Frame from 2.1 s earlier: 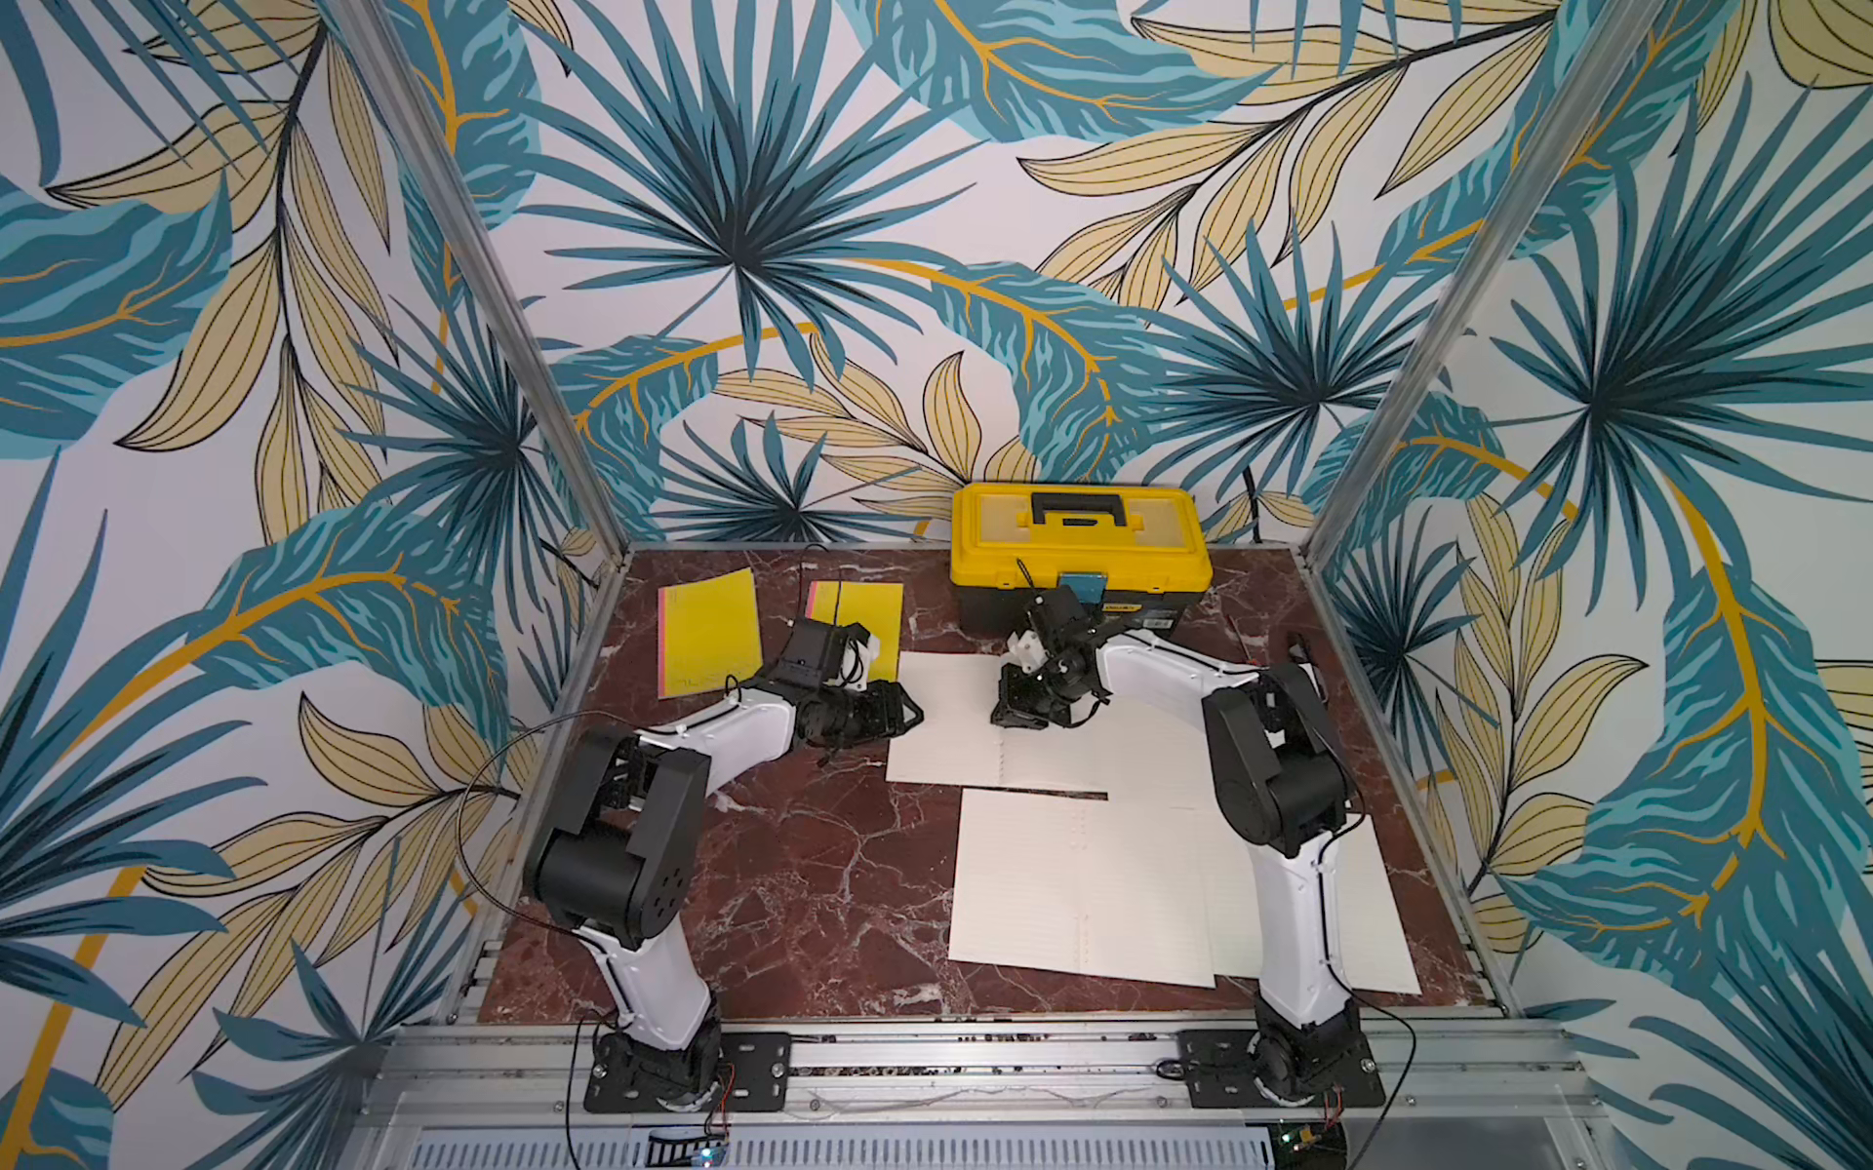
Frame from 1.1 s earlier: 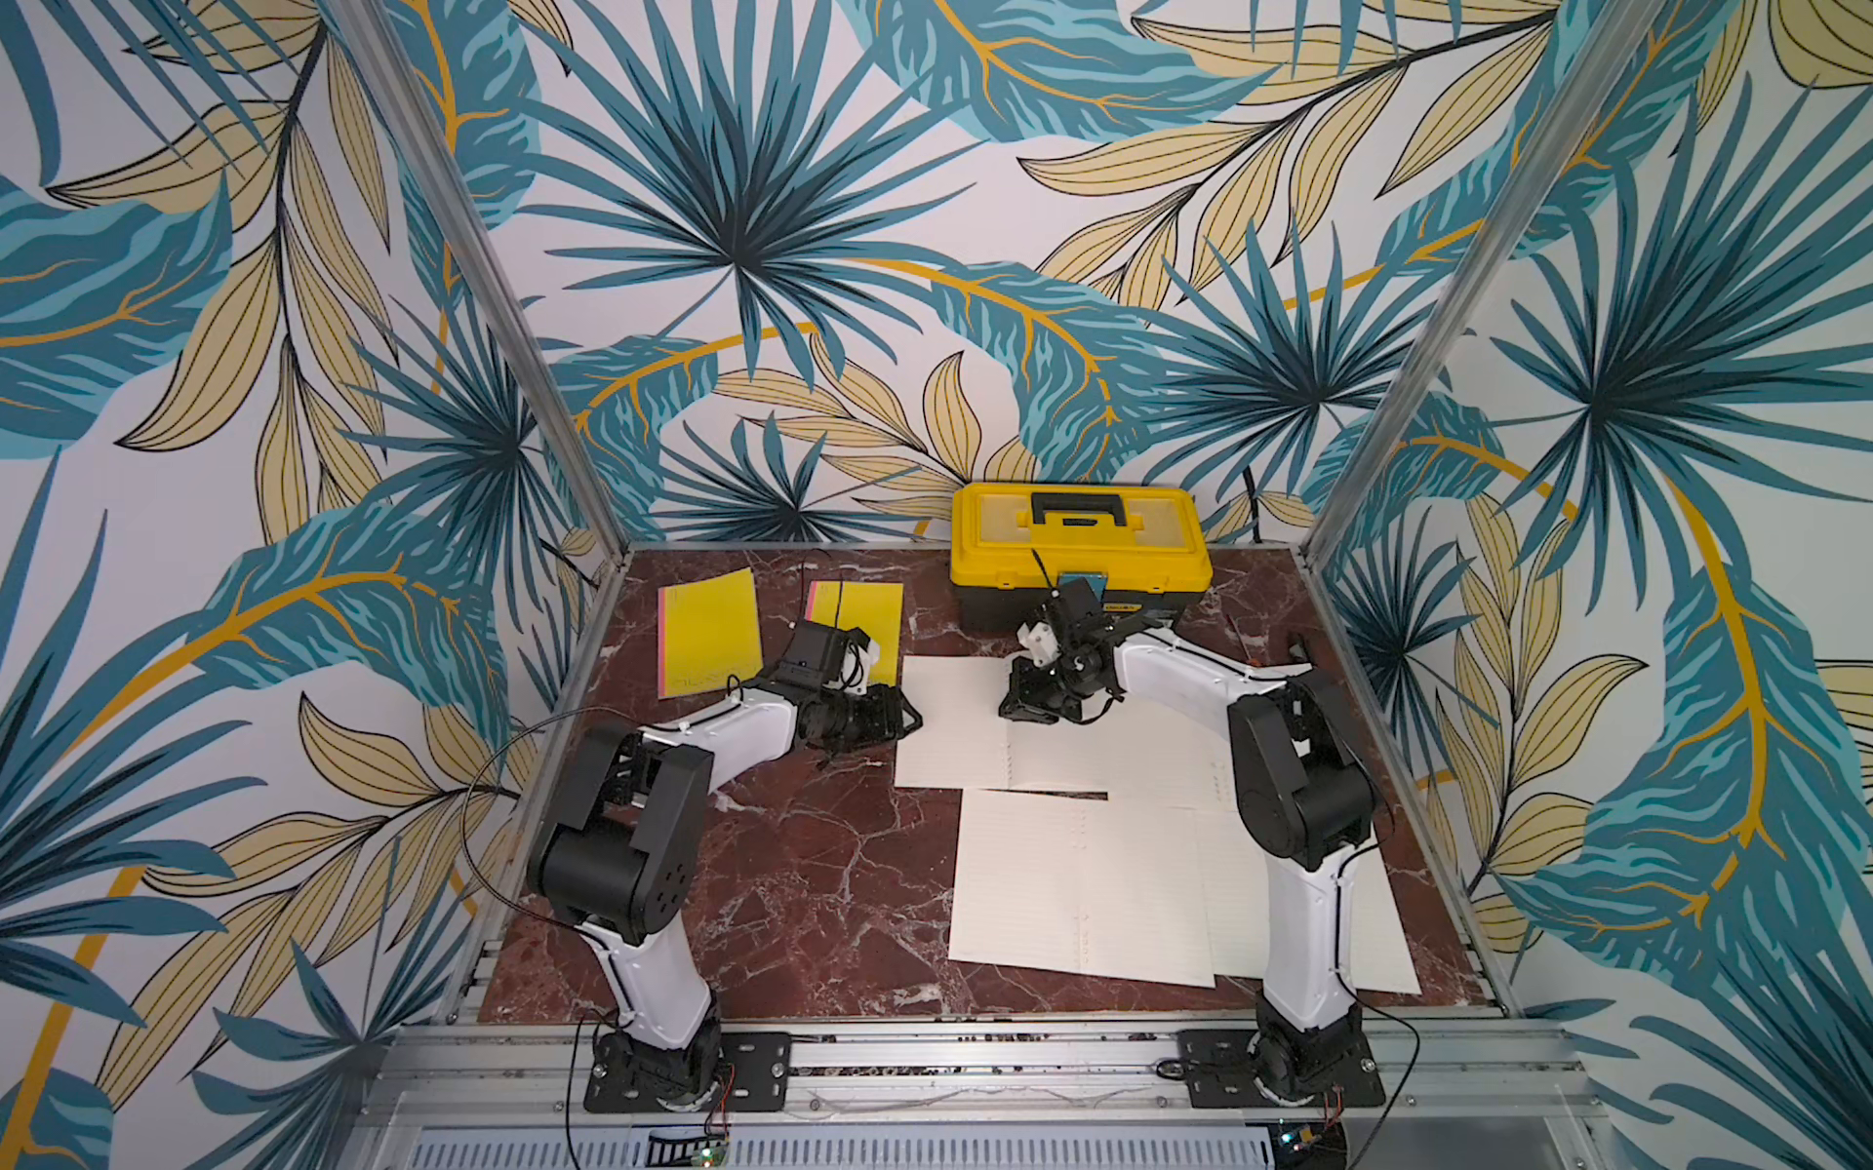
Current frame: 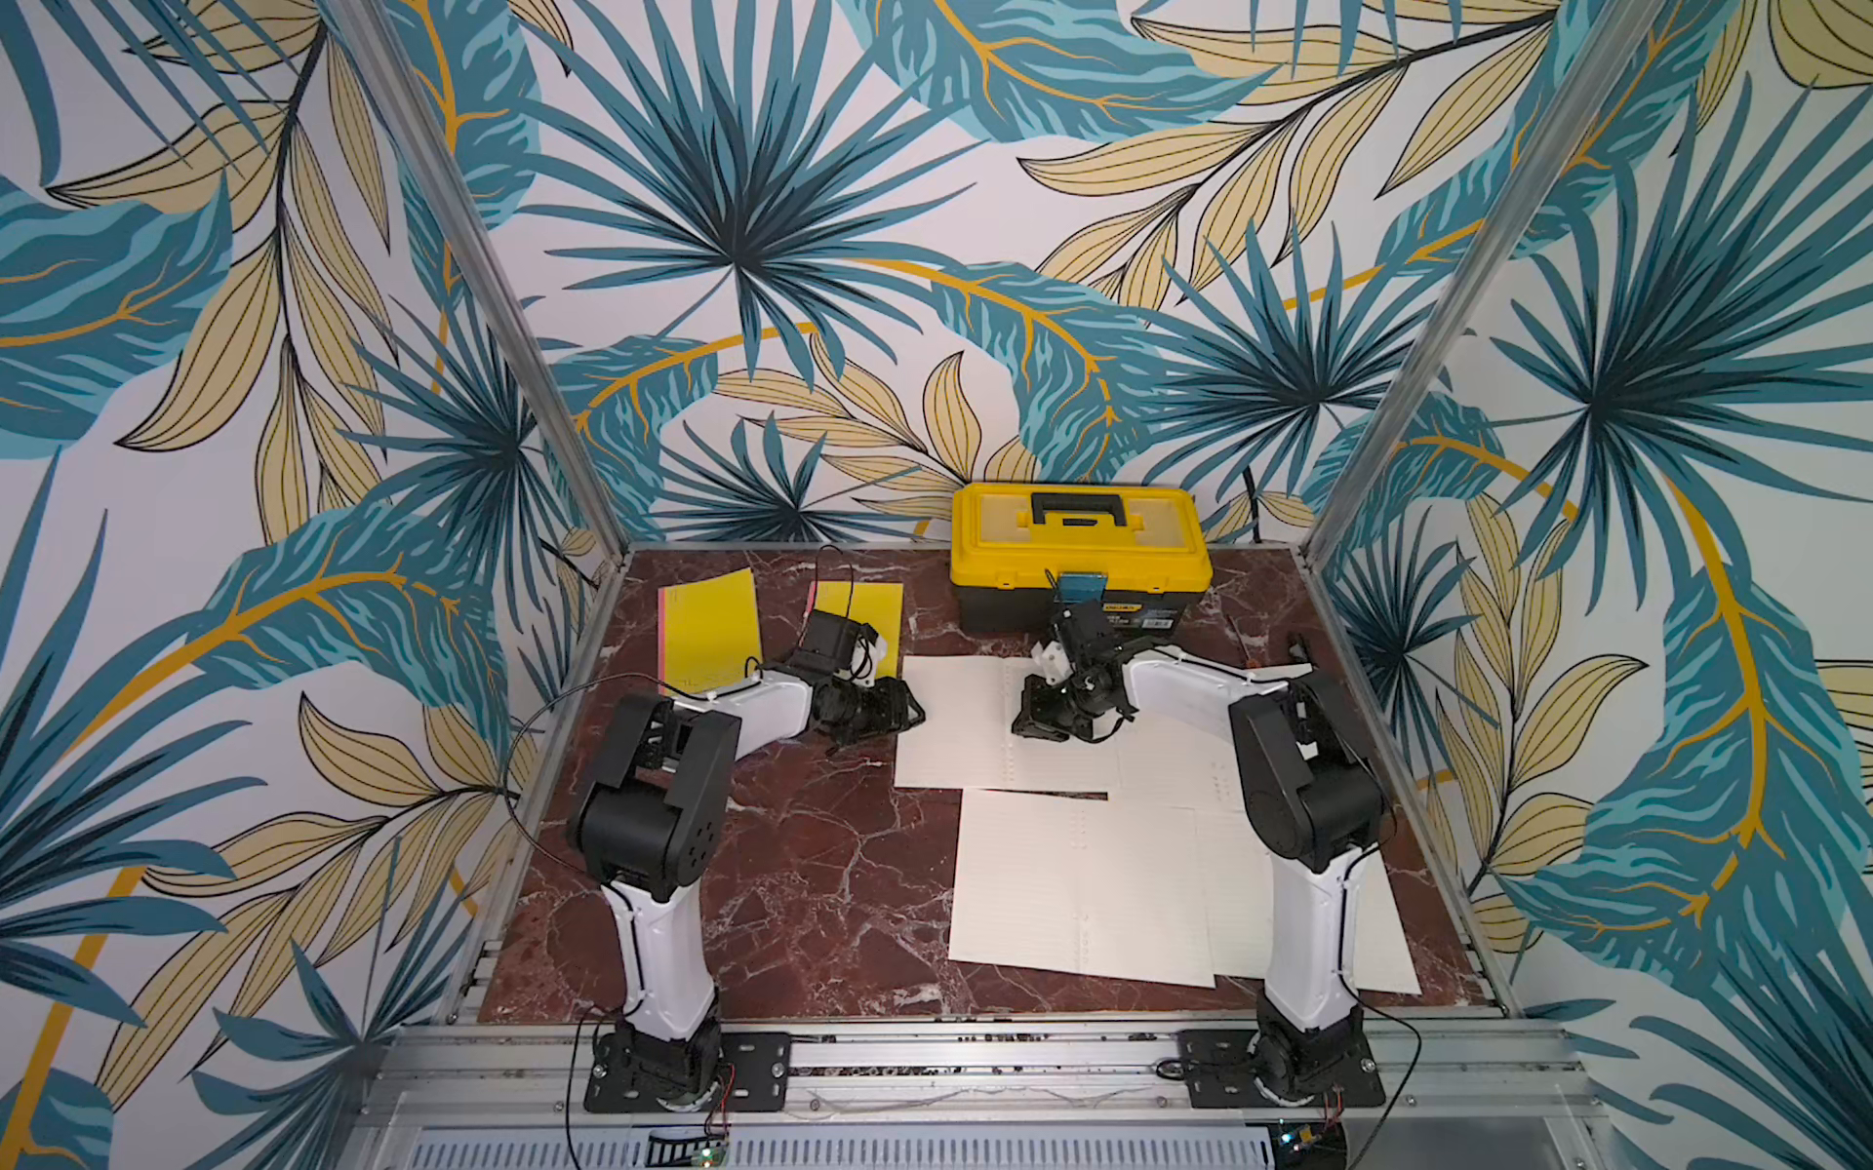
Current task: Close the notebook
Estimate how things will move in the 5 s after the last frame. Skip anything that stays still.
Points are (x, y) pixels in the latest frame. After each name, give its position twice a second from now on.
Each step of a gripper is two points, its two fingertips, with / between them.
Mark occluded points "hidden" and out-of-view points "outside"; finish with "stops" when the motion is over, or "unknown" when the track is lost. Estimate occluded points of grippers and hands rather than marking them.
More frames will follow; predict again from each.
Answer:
robot's left gripper: (890, 724)/(922, 716) (903, 714)/(933, 706) (922, 720)/(948, 709) (946, 719)/(968, 708) (983, 705)/(1005, 696) (1016, 698)/(1038, 692) (1046, 710)/(1069, 704) (1058, 704)/(1079, 701) (988, 687)/(1012, 680) (918, 707)/(949, 696) (898, 709)/(929, 698)
robot's right gripper: (1014, 729)/(1019, 730) (1014, 729)/(1019, 731) (1014, 729)/(1018, 731) (1012, 729)/(1016, 731) (1014, 734)/(1018, 735) (1063, 700)/(1068, 702) (1086, 696)/(1092, 698) (1087, 689)/(1094, 691) (1066, 675)/(1073, 678) (1013, 703)/(1014, 703) (1004, 719)/(1005, 719)

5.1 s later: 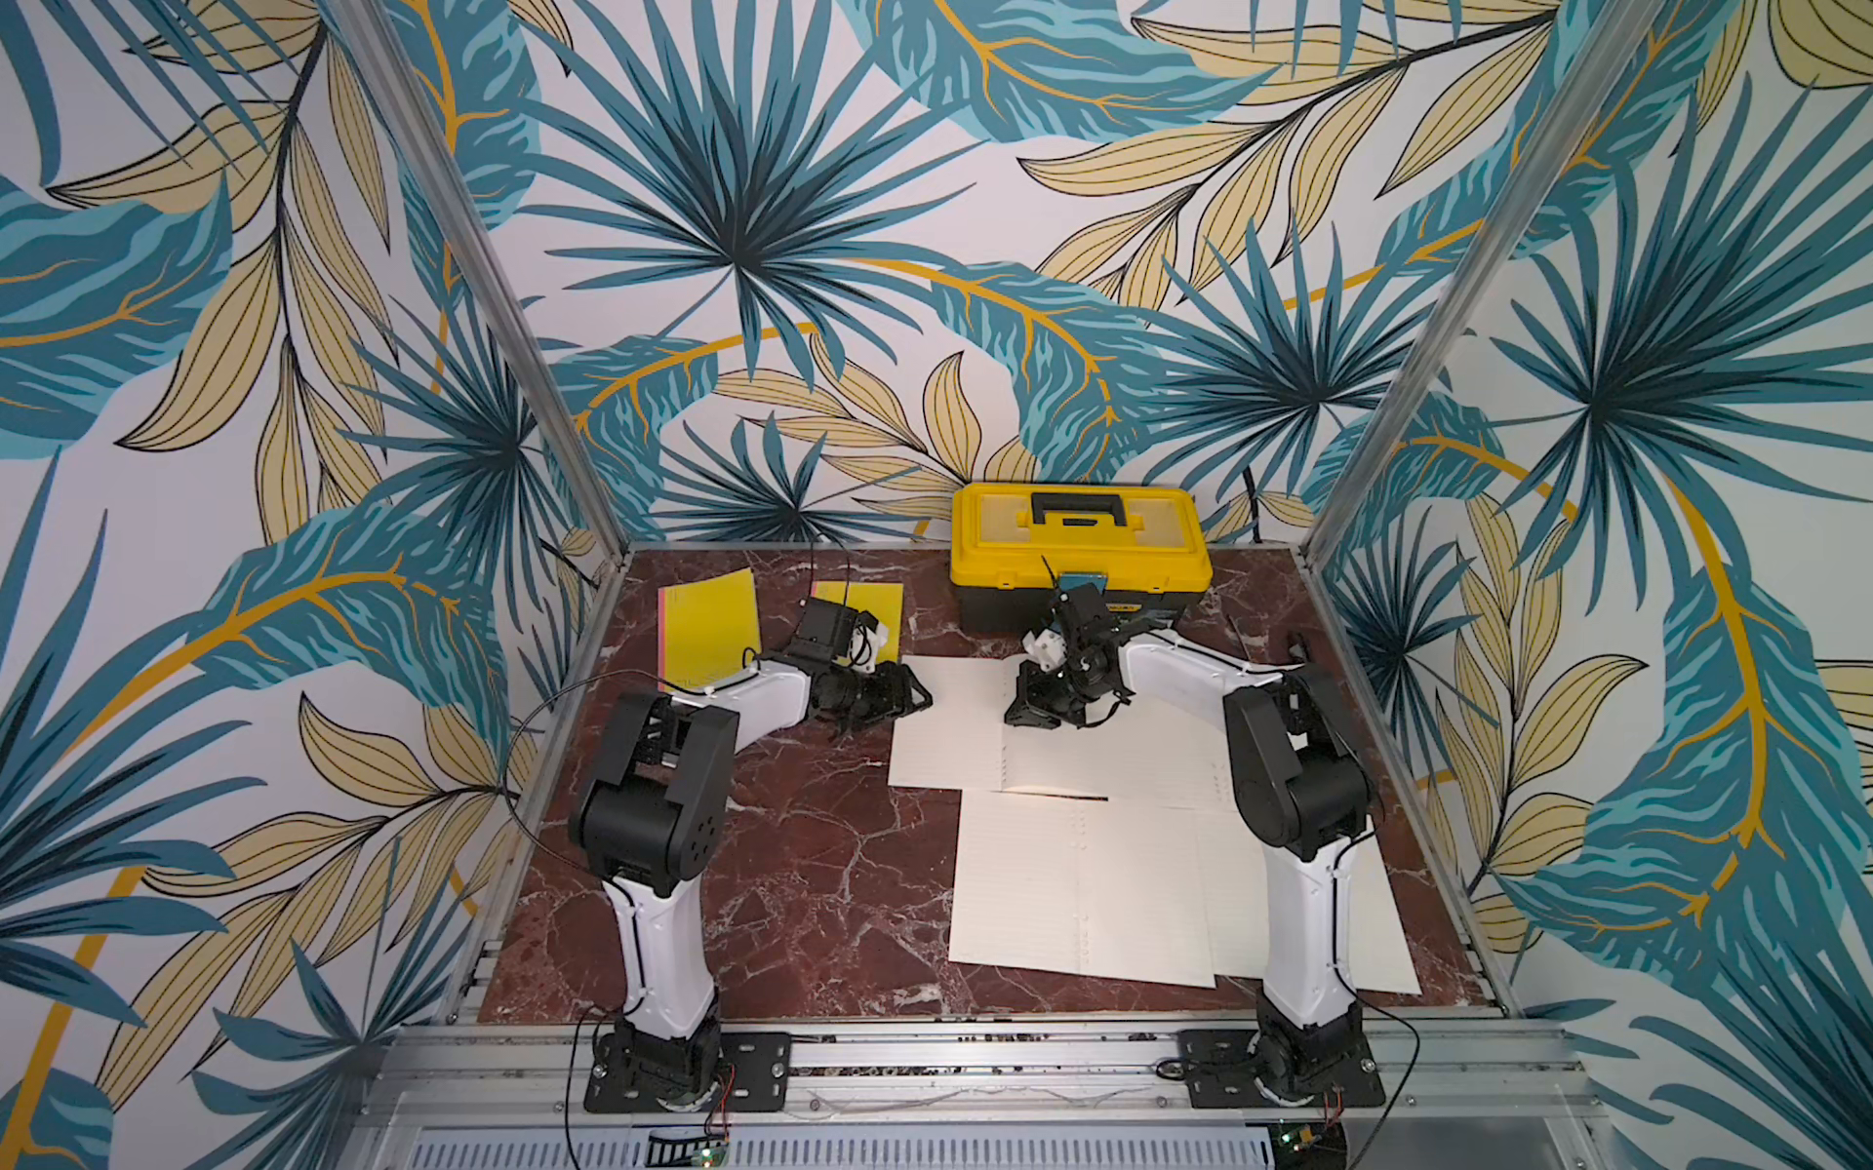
green-covered notebook: (1004, 725) (1001, 725) (1001, 725) (994, 723) (993, 726) (998, 728) (1000, 728) (1011, 725) (1032, 727) (1044, 731) (1054, 731)
robot's left gripper: (897, 711)/(929, 699) (892, 716)/(924, 706) (898, 711)/(930, 701) (938, 718)/(967, 708) (964, 716)/(990, 705) (973, 712)/(998, 700) (977, 710)/(1002, 698) (1013, 696)/(1037, 687) (1041, 695)/(1067, 687) (1072, 697)/(1099, 691) (1041, 633)/(1075, 635)
robot's right gripper: (1006, 718)/(1007, 719) (1011, 727)/(1012, 728) (1009, 727)/(1011, 728) (1001, 728)/(1002, 729) (996, 732)/(997, 732) (1022, 700)/(1024, 700) (1057, 742)/(1058, 742) (1065, 749)/(1065, 749) (1102, 715)/(1102, 715) (1124, 720)/(1125, 721) (1120, 724)/(1120, 725)

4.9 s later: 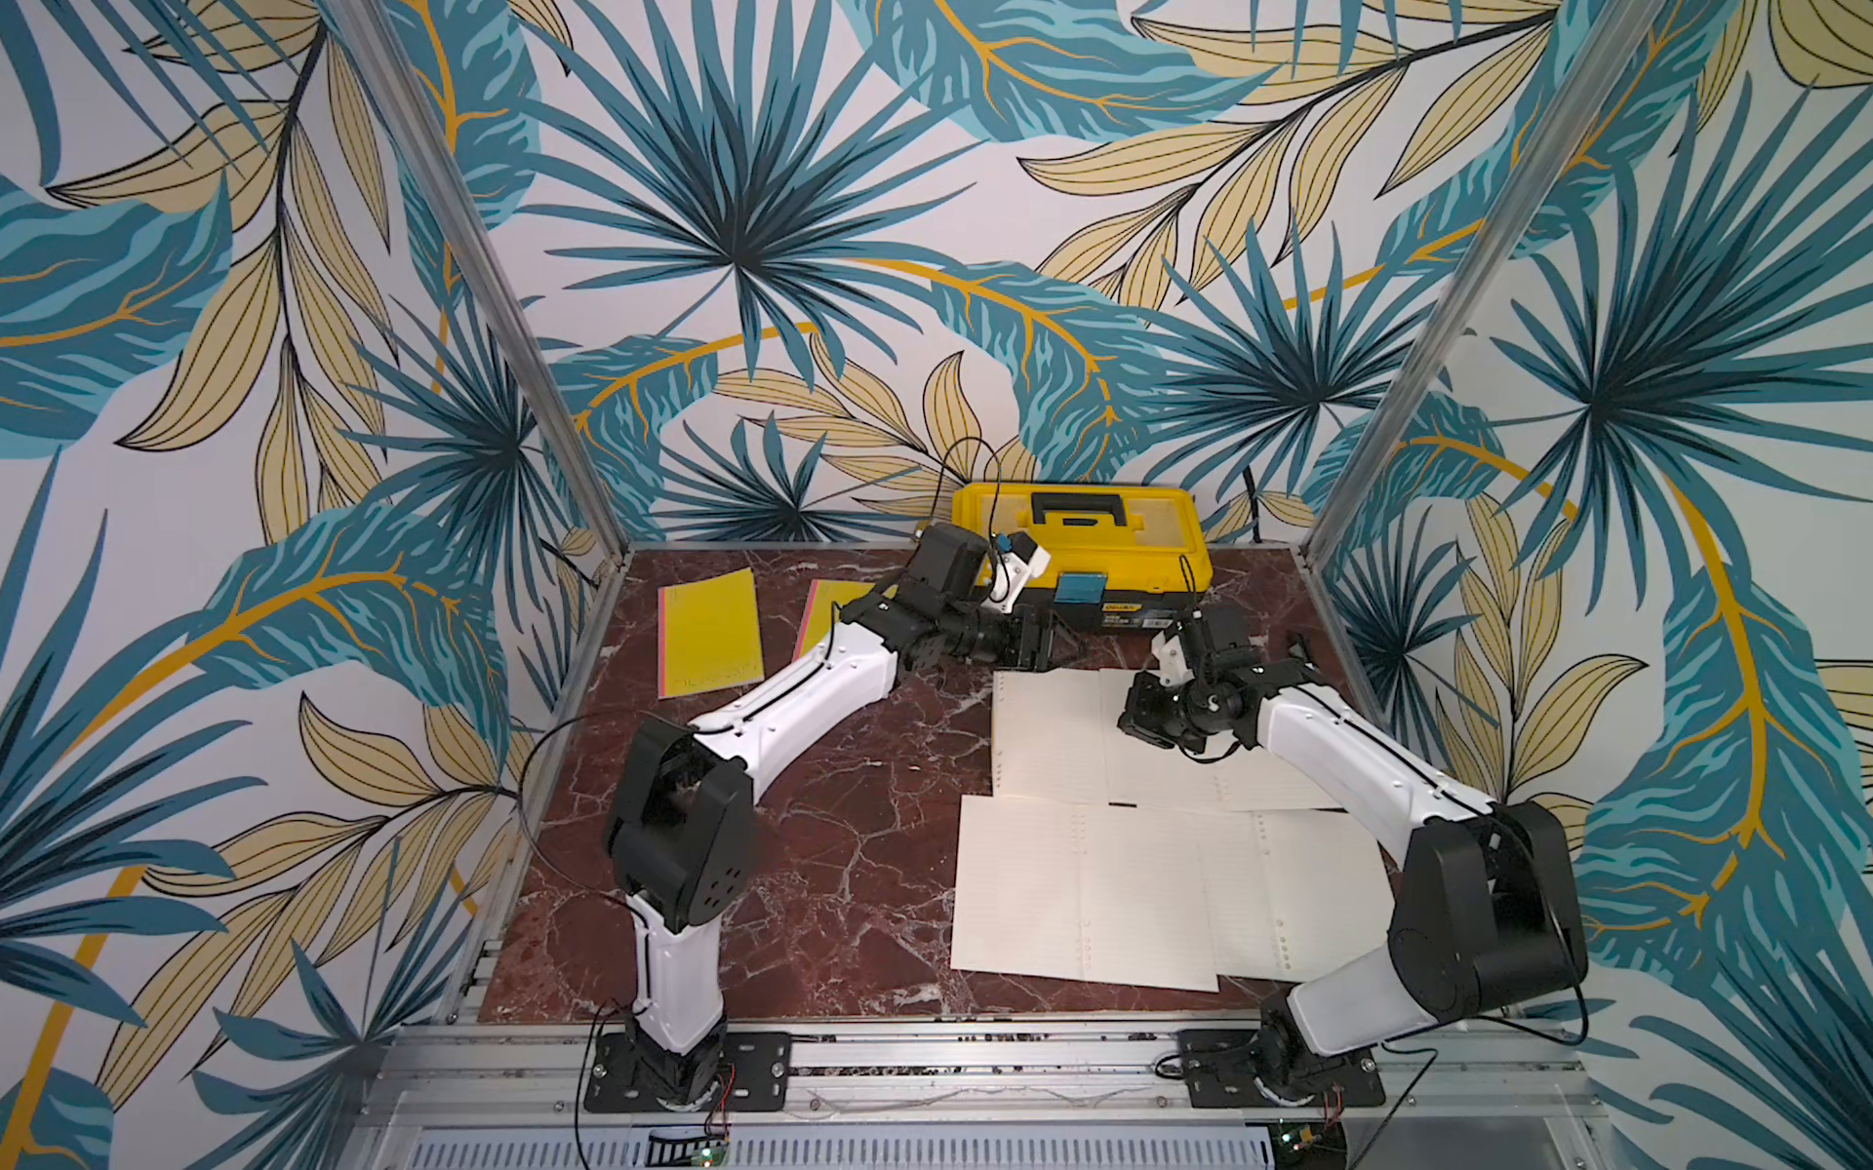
green-covered notebook: (1054, 731) (1053, 731) (1052, 731) (1051, 731) (1051, 731) (1023, 729) (1014, 728) (1013, 728) (1013, 728) (1004, 725) (989, 722)
robot's left gripper: (1053, 649)/(1085, 649) (962, 665)/(1001, 663) (962, 711)/(999, 708) (981, 709)/(1017, 707) (978, 723)/(1014, 721) (975, 725)/(1012, 723) (952, 729)/(989, 726) (942, 728)/(979, 726) stops
robot's right gripper: (1121, 723)/(1122, 723) (1119, 726)/(1120, 726) (1108, 726)/(1111, 728) (1087, 735)/(1089, 736) (1082, 741)/(1083, 742) (1049, 730)/(1050, 731) (1036, 726)/(1051, 731) (1058, 725)/(1065, 727) (1059, 740)/(1067, 742) (1033, 736)/(1039, 737) (1004, 733)/(1009, 734)

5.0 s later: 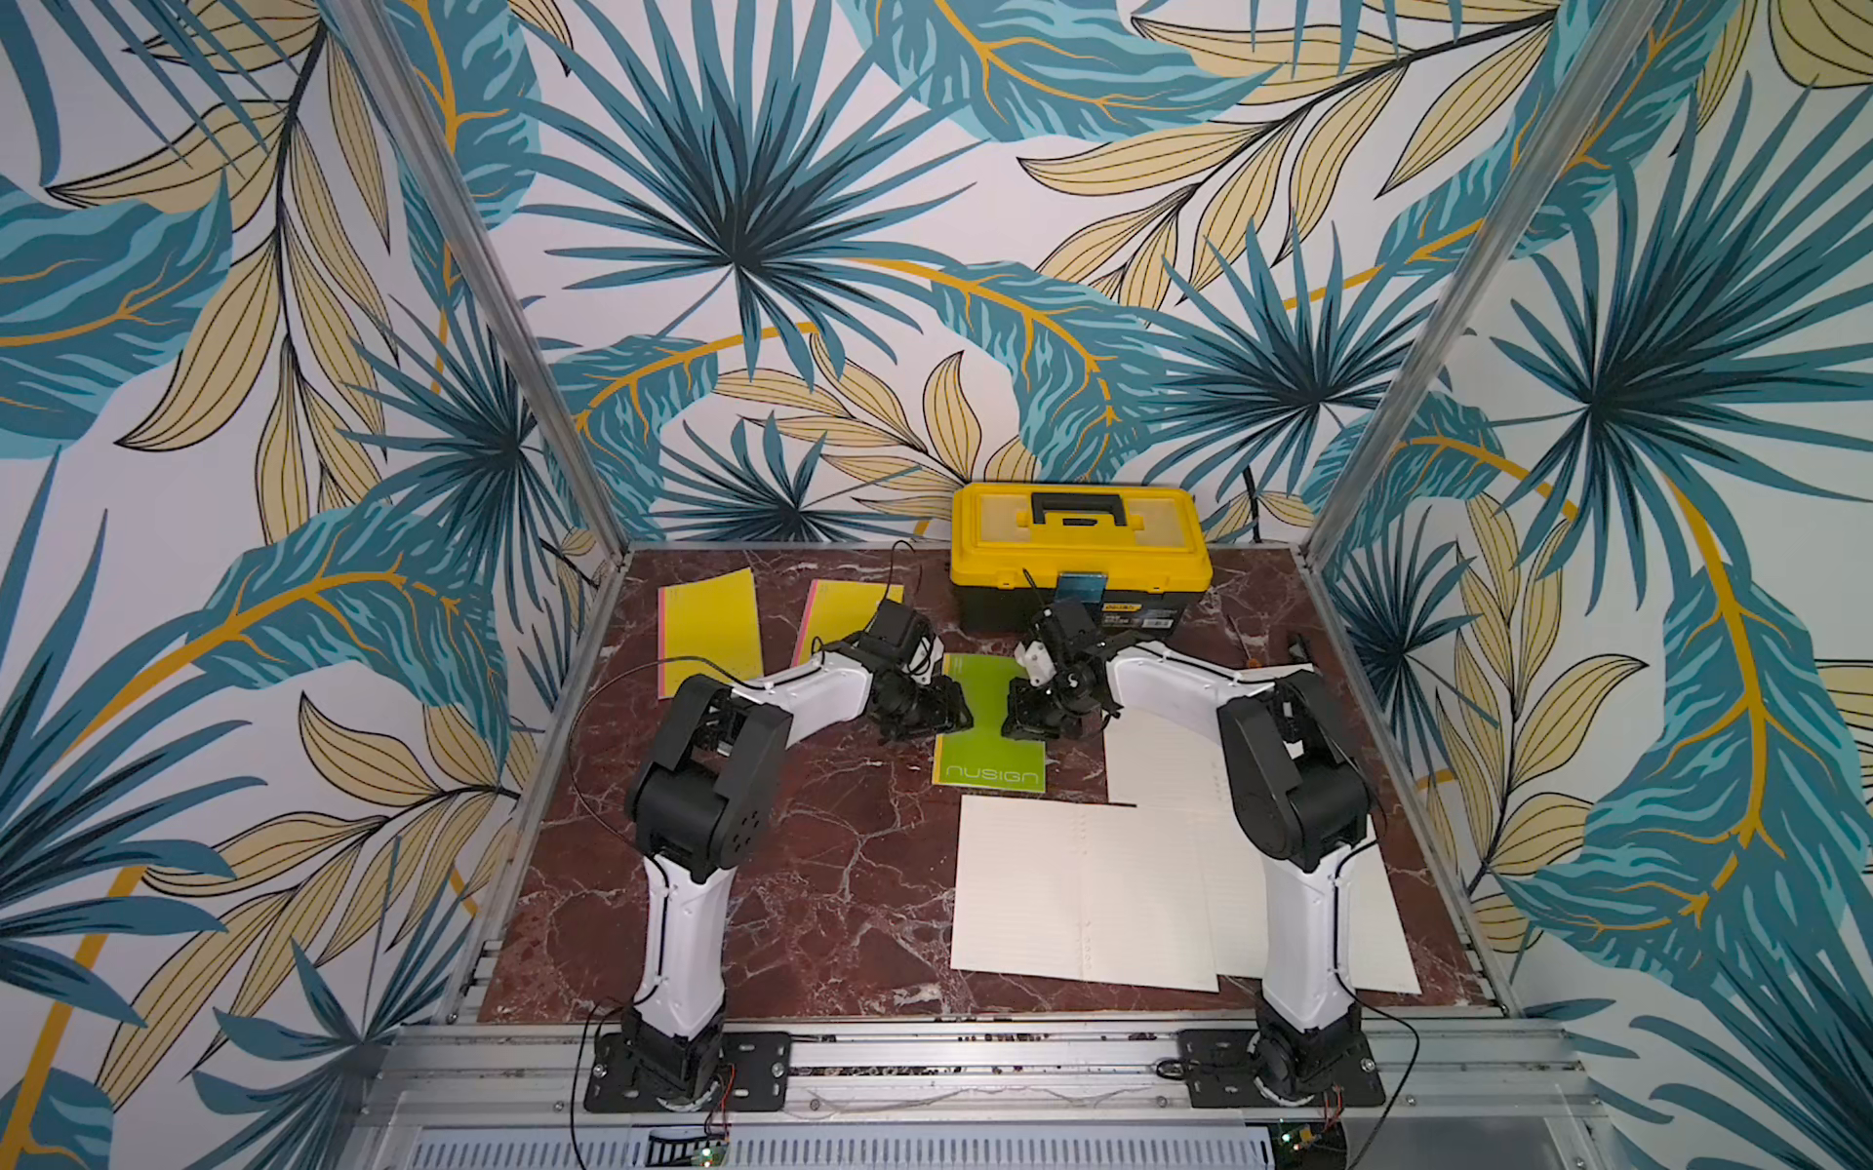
green-covered notebook: (989, 722) (988, 722) (987, 722) (983, 722) (967, 720) (958, 717) (954, 712) (949, 706) (941, 705) (924, 706) (866, 717)
robot's left gripper: (940, 729)/(973, 723) (938, 728)/(971, 723) (934, 729)/(968, 724) (931, 730)/(963, 724) (916, 733)/(945, 727) (909, 733)/(936, 726) (910, 731)/(932, 725) (945, 730)/(964, 722) (933, 734)/(937, 733) (925, 730)/(927, 729) (861, 745)/(864, 744)
robot's right gripper: (1004, 733)/(1009, 734) (1013, 733)/(1031, 734) (1031, 742)/(1047, 743) (1026, 748)/(1034, 749) (1009, 741)/(1018, 742) (1000, 741)/(1008, 742) (1000, 741)/(1008, 742) (983, 745)/(990, 746) (975, 747)/(983, 748) (973, 755)/(980, 756) (999, 725)/(1007, 726)

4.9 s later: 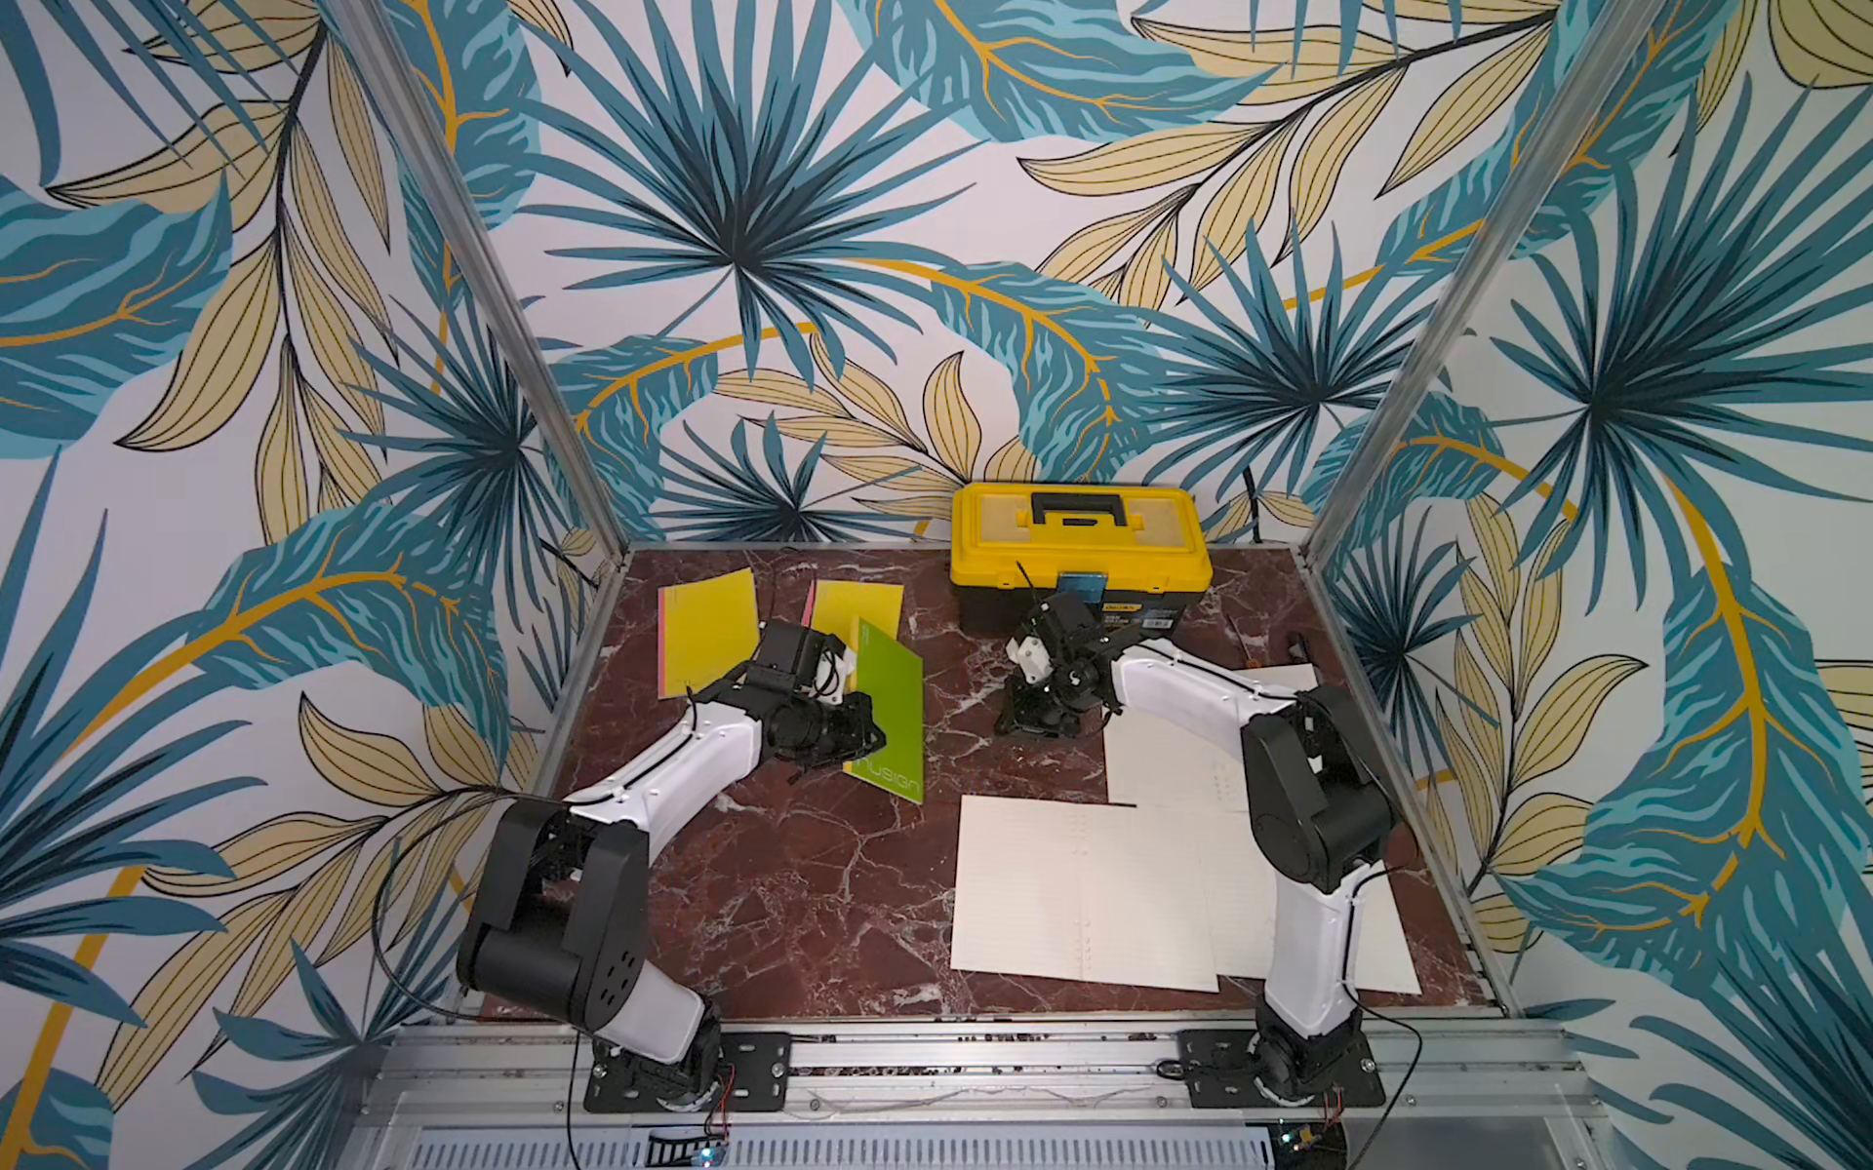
green-covered notebook: (884, 711) (796, 743) (781, 755) (766, 770) (762, 784) (761, 787) (761, 787) (752, 790) (729, 790) (708, 790) (702, 784)
robot's left gripper: (880, 740)/(883, 739) (799, 774)/(801, 772) (761, 788)/(772, 780) (720, 805)/(751, 784) (693, 815)/(726, 791) (698, 823)/(725, 801) (693, 801)/(719, 780) (684, 780)/(709, 760) (680, 763)/(703, 743) (662, 769)/(685, 749) (663, 769)/(686, 748)
robot's right gripper: (996, 731)/(1004, 732) (1006, 730)/(1014, 731) (995, 727)/(1004, 729) (921, 734)/(937, 736) (863, 772)/(882, 773) (841, 801)/(857, 801) (828, 799)/(844, 799) (806, 824)/(822, 823) (771, 825)/(787, 824) (751, 814)/(767, 815) (747, 795)/(763, 797)

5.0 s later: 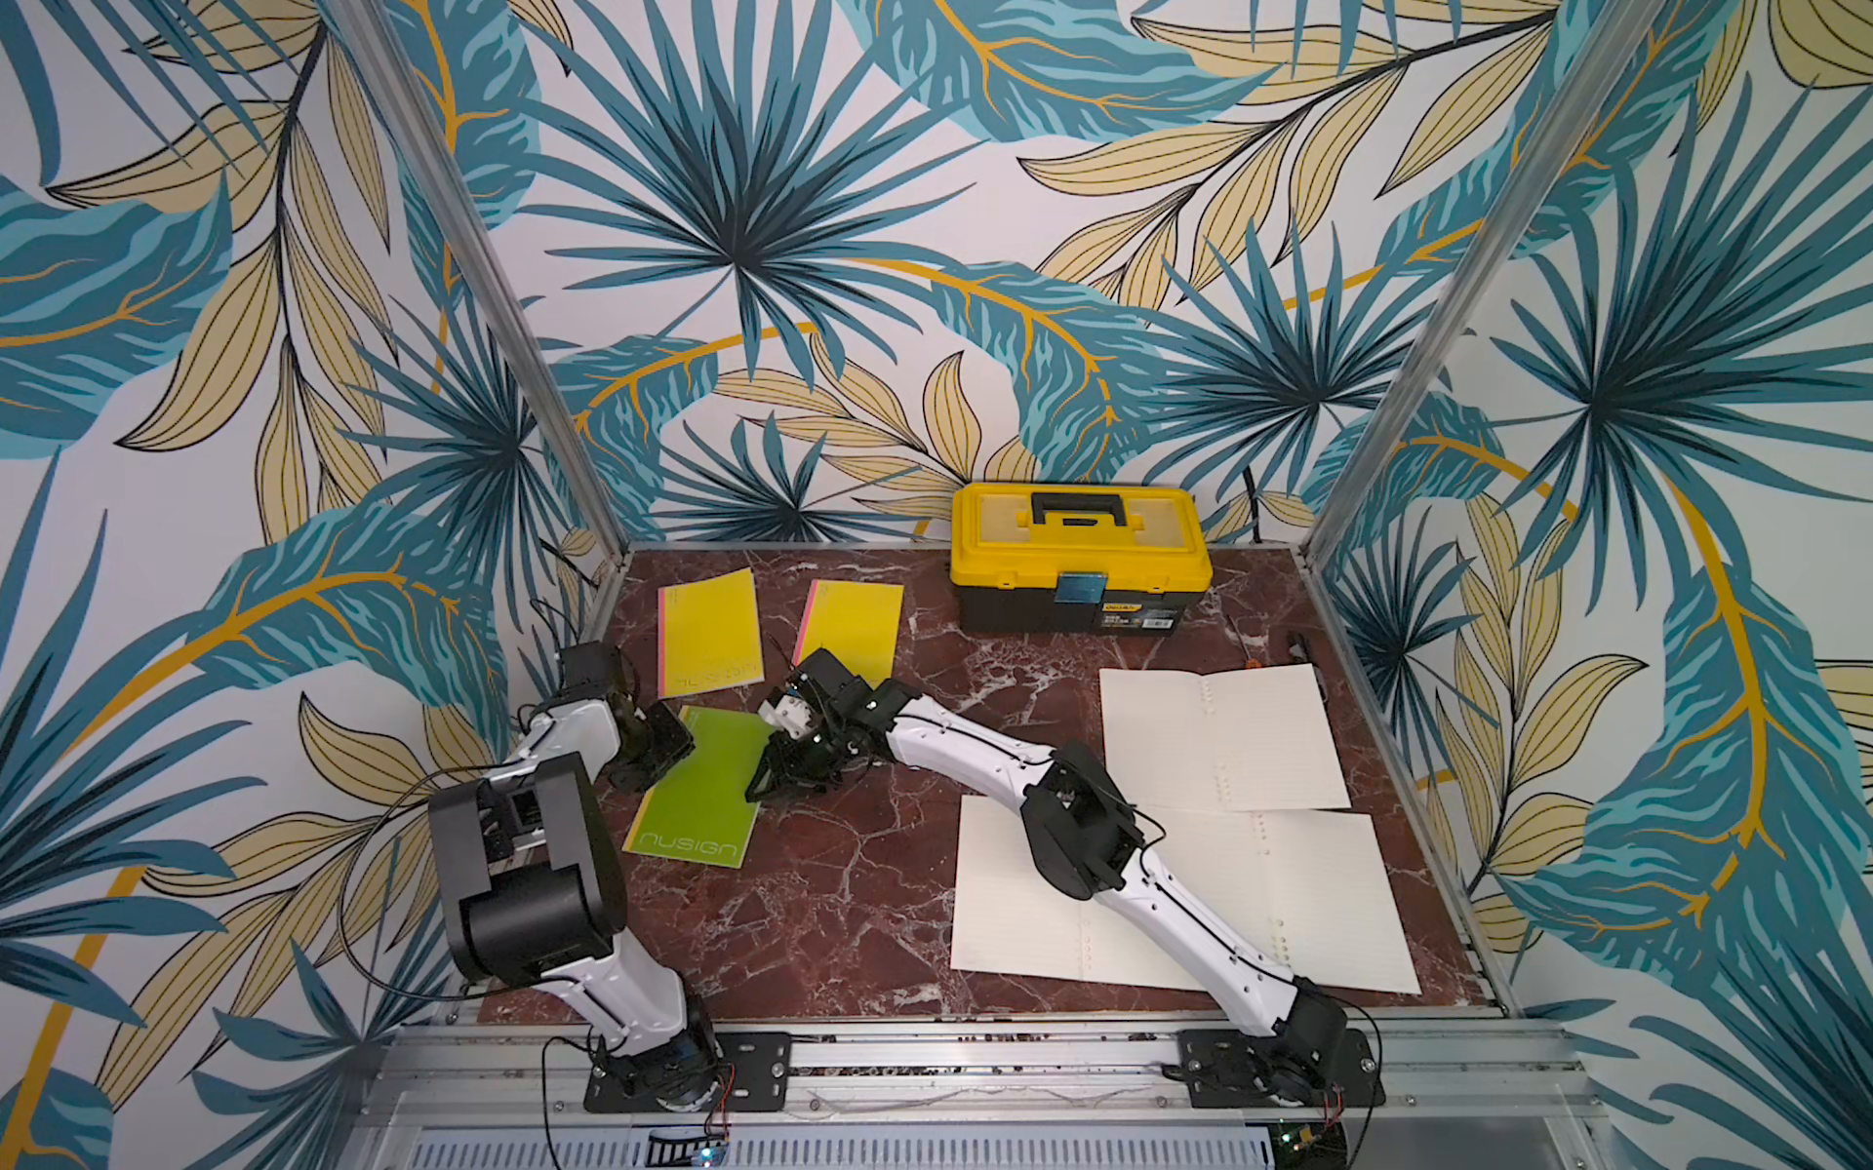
white-paged notebook: (1083, 892) (1083, 892) (1083, 892) (1083, 892) (1083, 892) (1083, 892) (1079, 891) (1042, 882) (972, 858) (940, 833) (944, 814)
robot's left gripper: (663, 769)/(686, 748) (668, 776)/(691, 756) (670, 765)/(692, 745) (700, 739)/(723, 720) (811, 735)/(836, 722) (906, 772)/(932, 764) (910, 763)/(936, 755) (906, 764)/(932, 757) (879, 762)/(904, 754) (855, 774)/(881, 765) (823, 775)/(852, 764)
robot's right gripper: (747, 795)/(763, 797) (749, 776)/(765, 779) (744, 756)/(760, 758) (796, 752)/(810, 752) (941, 745)/(957, 746) (1036, 827)/(1050, 827) (1063, 862)/(1073, 863) (1018, 853)/(1026, 853) (956, 824)/(964, 824) (922, 802)/(930, 801) (934, 779)/(946, 777)

